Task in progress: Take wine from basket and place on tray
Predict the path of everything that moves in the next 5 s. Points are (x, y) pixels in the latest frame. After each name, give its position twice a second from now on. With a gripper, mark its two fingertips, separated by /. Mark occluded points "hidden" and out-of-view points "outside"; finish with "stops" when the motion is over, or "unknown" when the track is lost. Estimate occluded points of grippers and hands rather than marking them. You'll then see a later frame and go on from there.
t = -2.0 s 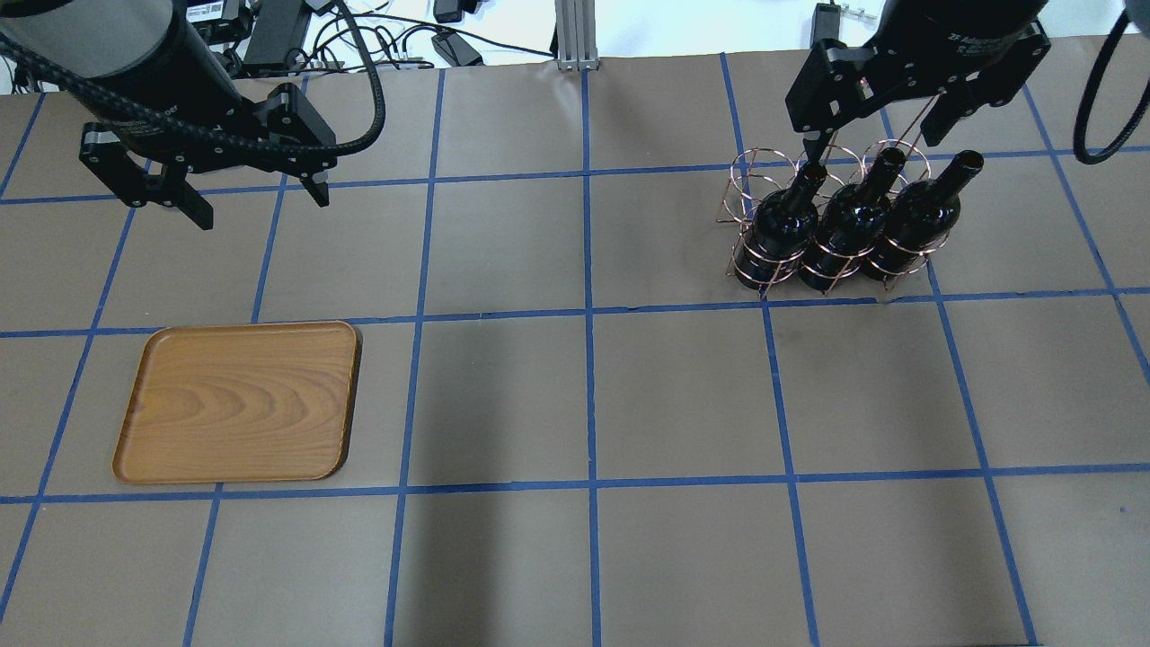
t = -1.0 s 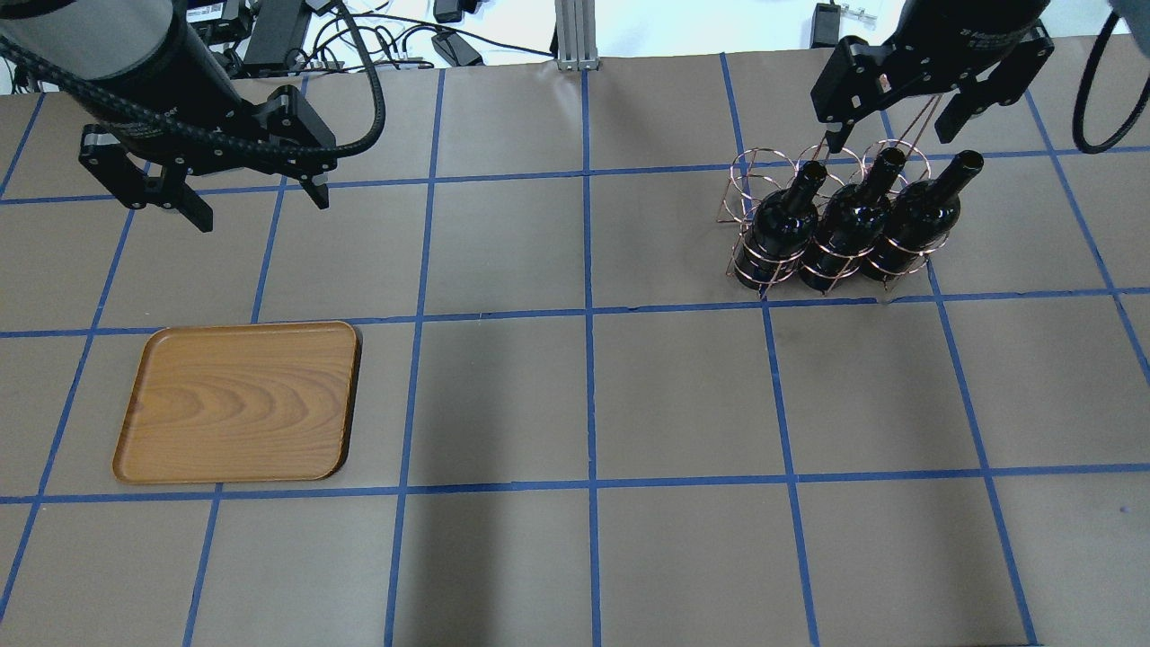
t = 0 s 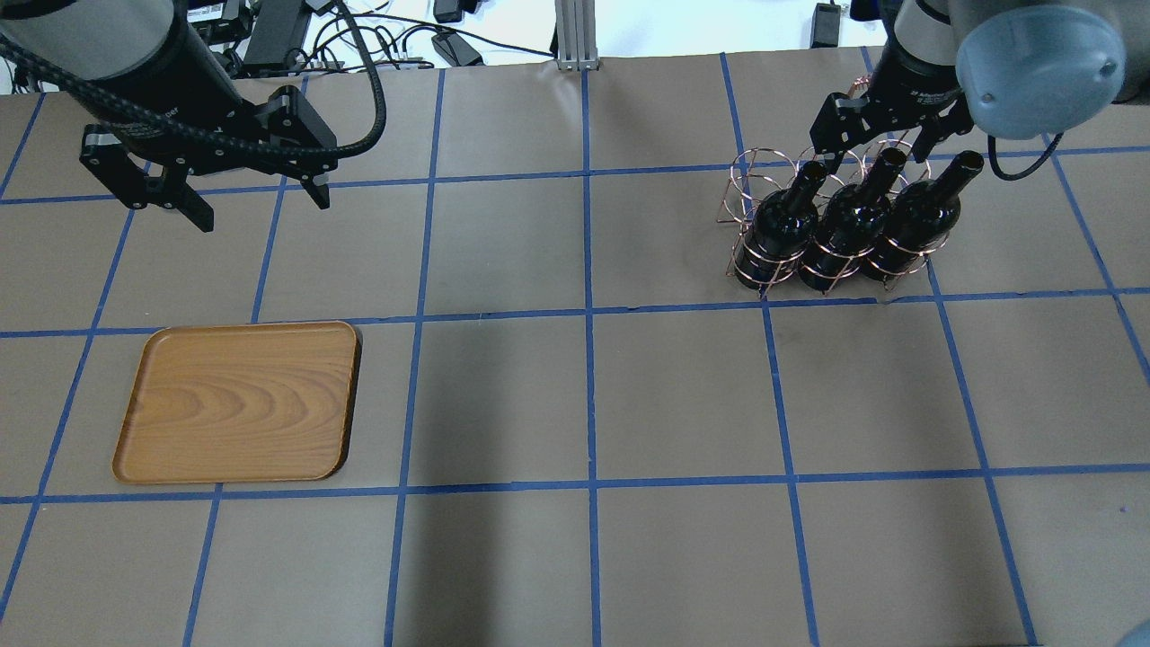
dark wine bottle: (850, 223) (850, 223) (850, 223) (850, 223) (850, 223) (850, 223) (882, 198) (854, 204) (758, 247) (643, 262) (593, 283)
robot's left gripper: (216, 223)/(322, 201) (215, 223)/(322, 201) (214, 222)/(320, 200) (213, 222)/(319, 200) (212, 222)/(319, 200) (212, 223)/(319, 201) (212, 222)/(319, 200) (211, 222)/(318, 200) (192, 223)/(301, 205) (123, 216)/(233, 208) (48, 216)/(159, 208)
robot's right gripper: (835, 164)/(917, 154) (836, 172)/(915, 161) (848, 172)/(919, 163) (858, 172)/(919, 168) (863, 174)/(907, 172) (869, 176)/(896, 174) (895, 139)/(925, 135) (964, 116)/(1003, 112) (797, 177)/(838, 177) (625, 208)/(659, 210) (575, 240)/(605, 243)

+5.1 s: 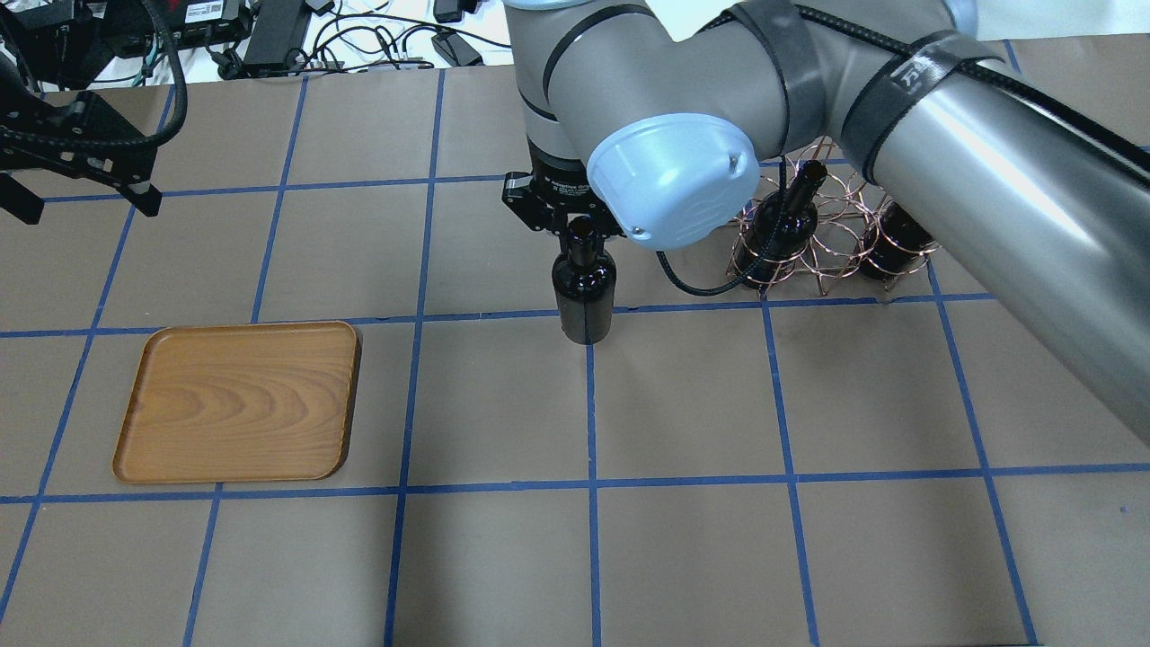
dark wine bottle: (584, 288) (563, 308) stops
robot's left gripper: (42, 216)/(153, 208) (36, 217)/(147, 208) (34, 217)/(145, 209) (31, 218)/(143, 209) (30, 218)/(142, 210) (32, 220)/(144, 211) (33, 222)/(144, 213) (52, 226)/(161, 213) (224, 236)/(321, 207) (393, 259)/(482, 229) (495, 268)/(576, 247)
robot's right gripper: (569, 245)/(598, 247) (543, 267)/(572, 270) (537, 270)/(573, 274) (536, 213)/(620, 221) (727, 131)/(824, 125) (818, 151)/(925, 137) (808, 190)/(913, 178) stops

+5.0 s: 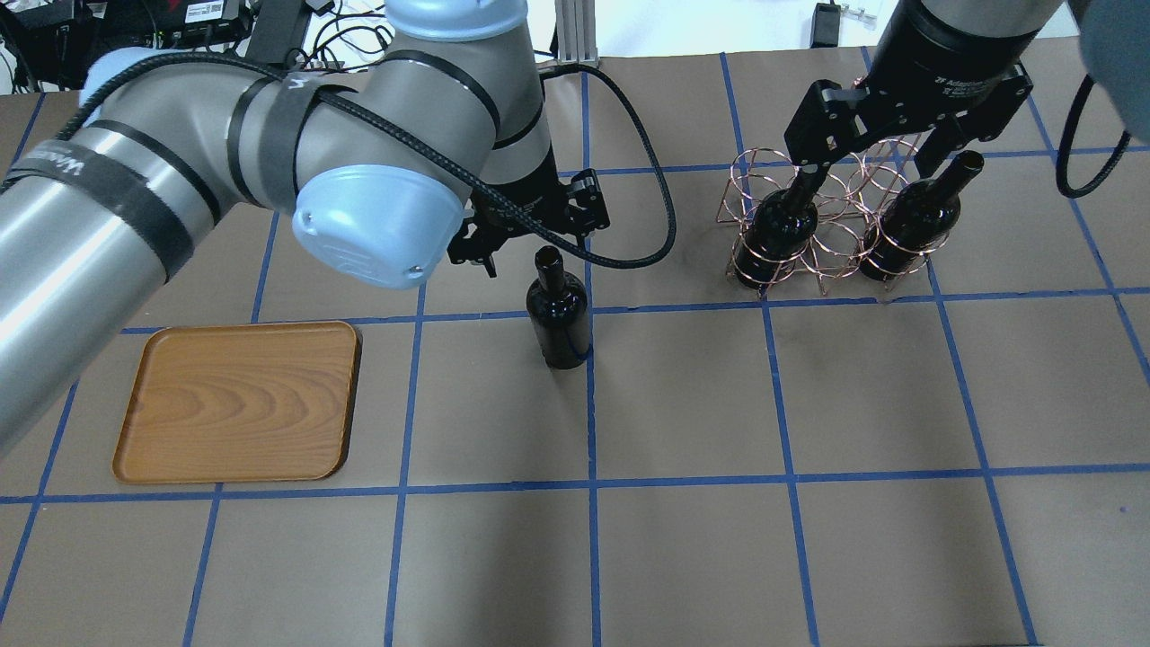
dark wine bottle: (559, 315) (559, 315) (540, 308) (451, 292) (322, 281) (217, 324) (194, 351) (192, 362) (193, 370) stops
robot's left gripper: (491, 266)/(573, 245) (524, 279)/(586, 267) (532, 275)/(560, 270) (429, 237)/(459, 234) (273, 225)/(304, 225) (141, 278)/(171, 277) (106, 326)/(135, 323) (92, 318)/(121, 314) (102, 334)/(130, 330) (69, 335)/(137, 326) (23, 305)/(119, 284)

